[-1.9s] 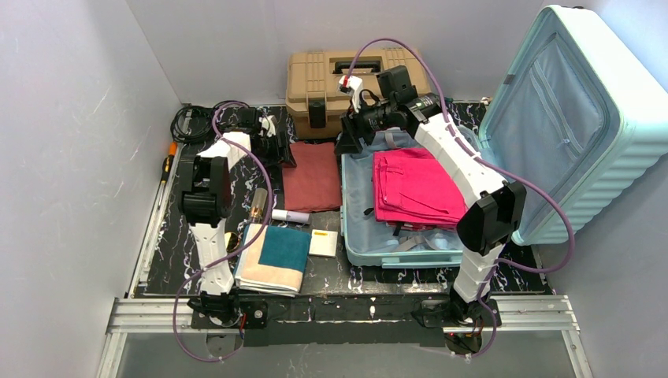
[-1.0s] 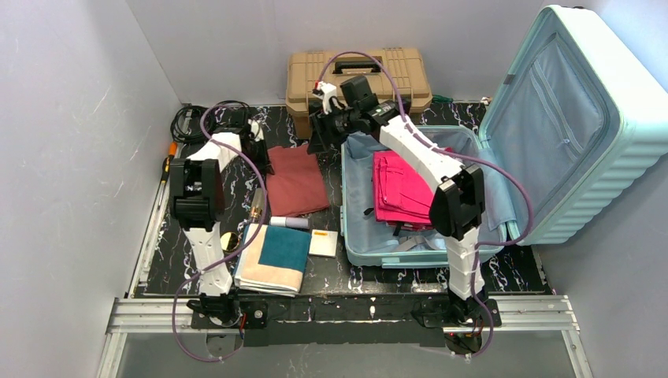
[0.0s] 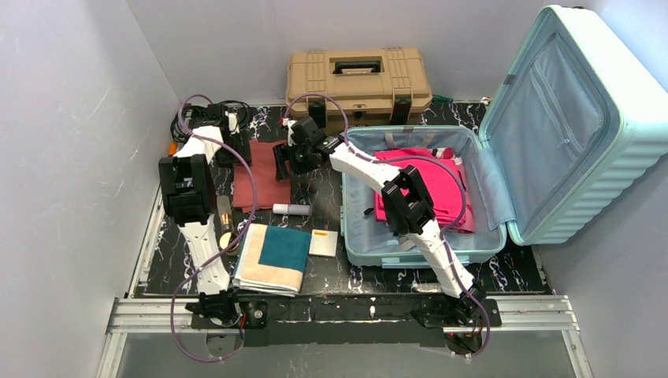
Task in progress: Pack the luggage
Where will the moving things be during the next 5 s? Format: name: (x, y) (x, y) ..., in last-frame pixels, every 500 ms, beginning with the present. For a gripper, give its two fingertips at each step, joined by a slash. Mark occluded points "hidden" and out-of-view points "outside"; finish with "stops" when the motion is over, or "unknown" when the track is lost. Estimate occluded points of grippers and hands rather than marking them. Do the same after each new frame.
left gripper: (248, 164)/(240, 164) (248, 159)/(237, 160) (263, 171)/(251, 169) (282, 191)/(271, 185) (287, 197)/(274, 190) (295, 206)/(282, 199) (293, 204)/(281, 198) (292, 200)/(282, 195) (289, 199)/(280, 195) (283, 199)/(274, 195) (276, 199)/(268, 195)
right gripper: (278, 179)/(293, 173) (278, 176)/(295, 175) (285, 172)/(301, 173) (293, 164)/(309, 166) (294, 146)/(311, 147) (303, 137)/(319, 138) (304, 137)/(320, 138) (308, 138)/(323, 139) (305, 140)/(320, 141) (297, 141)/(312, 143) (290, 161)/(306, 163)

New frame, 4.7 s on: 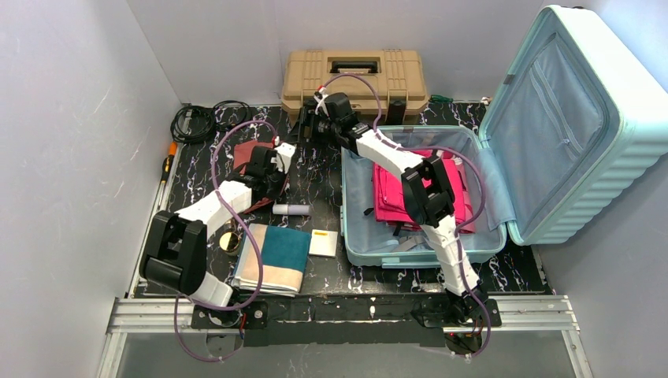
rust-red folded cloth: (260, 175) (258, 176) (259, 179) (263, 183) (262, 189) (272, 193) (303, 190) (347, 182) (387, 180) (405, 179) (412, 179)
left gripper: (280, 198)/(271, 194) (274, 199)/(265, 195) (271, 200)/(263, 196) (277, 204)/(268, 199) (279, 207)/(267, 201) (277, 203)/(260, 197) (263, 192)/(245, 189) (259, 184)/(240, 181) (261, 176)/(241, 174) stops
right gripper: (293, 141)/(309, 144) (287, 179)/(303, 180) (288, 180)/(303, 182) (289, 180)/(301, 184) (287, 181)/(297, 185) (293, 179)/(300, 181) (312, 171)/(319, 172) (357, 174)/(364, 174) (405, 177)/(412, 176) (422, 178)/(428, 177) (429, 179)/(435, 178)

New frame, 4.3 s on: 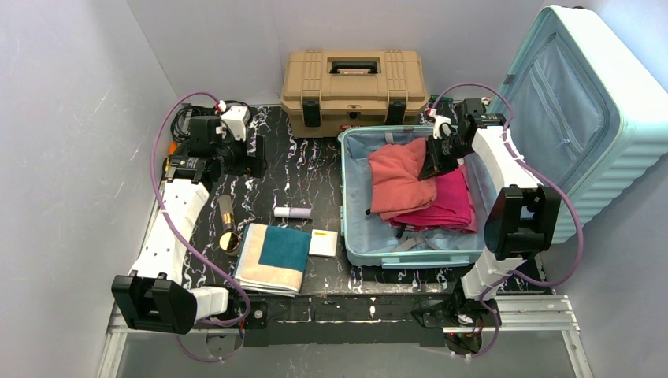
rust-red folded cloth: (402, 180) (410, 179) (418, 179) (426, 179) stops
left gripper: (262, 175)/(242, 173) (262, 175)/(242, 173) (261, 175)/(241, 173) (261, 175)/(241, 173) (261, 176)/(241, 174) (261, 177)/(241, 175) (261, 179)/(241, 177) (259, 182)/(239, 179) (257, 185)/(238, 182) stops
right gripper: (420, 178)/(426, 176) (426, 179)/(433, 178) (433, 180)/(440, 179) (440, 181)/(447, 180) (446, 171)/(458, 166) (452, 162)/(469, 152) (458, 163)/(479, 156) (419, 205)/(450, 219) (411, 218)/(442, 229) (411, 212)/(439, 220) (414, 204)/(438, 211)

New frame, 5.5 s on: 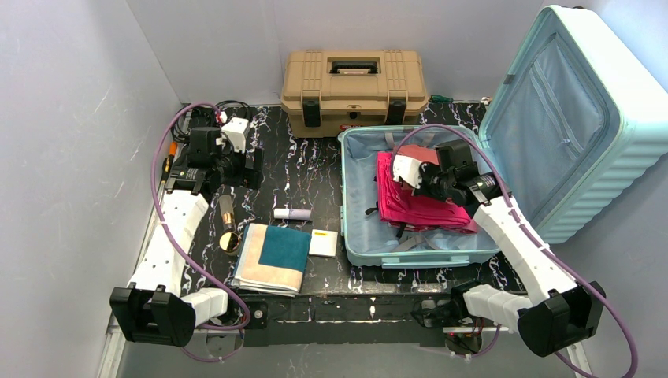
rust-red folded cloth: (429, 173) (429, 181) (429, 184) stops
left gripper: (258, 189)/(239, 186) (258, 188)/(239, 185) (258, 188)/(239, 185) (257, 191)/(238, 187) (259, 202)/(242, 200) (261, 214)/(246, 214) (263, 224)/(249, 226) (264, 233)/(251, 236) (263, 234)/(252, 237) (261, 234)/(253, 236) (260, 229)/(254, 230)
right gripper: (414, 194)/(437, 199) (410, 212)/(439, 220) (403, 189)/(428, 202) (409, 191)/(435, 204) (404, 180)/(428, 195) (399, 168)/(420, 186) (388, 172)/(408, 187) (373, 187)/(394, 195) (370, 193)/(391, 199) (369, 192)/(390, 198) (359, 194)/(382, 199)

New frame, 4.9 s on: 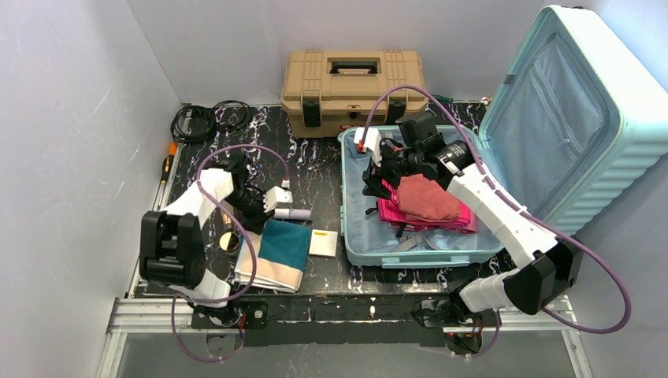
teal and cream towel: (273, 255) (273, 250) (273, 254) (275, 251) (277, 249) (277, 249) (277, 250) (281, 239) (312, 185) (360, 143) (380, 149)
left gripper: (261, 230)/(255, 231) (257, 227)/(251, 228) (258, 232)/(252, 233) (256, 230)/(250, 231) (255, 229)/(248, 230) (255, 229)/(248, 230) (264, 230)/(248, 240) (268, 225)/(245, 243) (263, 208)/(240, 231) (264, 202)/(242, 229) (266, 200)/(245, 228)
right gripper: (364, 192)/(386, 198) (326, 206)/(350, 204) (303, 234)/(323, 223) (296, 231)/(315, 222) (291, 233)/(309, 223) (289, 240)/(307, 230) (287, 242)/(300, 234) (287, 230)/(294, 225) (317, 182)/(322, 181) (363, 145)/(368, 149) (382, 150)/(386, 154)

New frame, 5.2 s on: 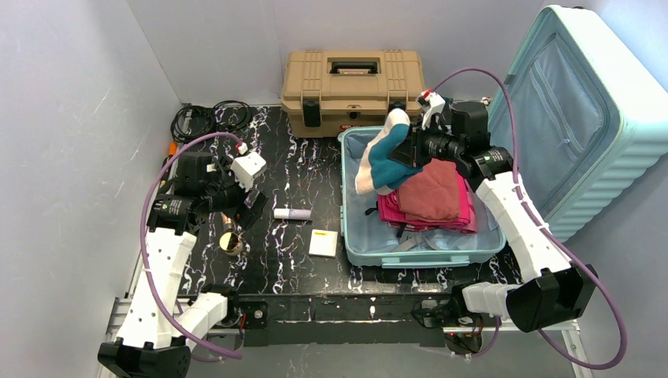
teal and cream towel: (387, 155) (405, 162) (403, 157) (420, 169) (428, 176) (429, 176) (429, 176) (429, 176) (429, 176) (430, 173) (434, 167)
right gripper: (389, 155)/(394, 159) (409, 159)/(413, 164) (406, 157)/(411, 161) (428, 169)/(433, 173) (450, 170)/(466, 171) (444, 195)/(466, 205) (422, 210)/(446, 217) (416, 206)/(439, 212) (416, 202)/(436, 206) (417, 188)/(434, 196) (428, 167)/(444, 176)

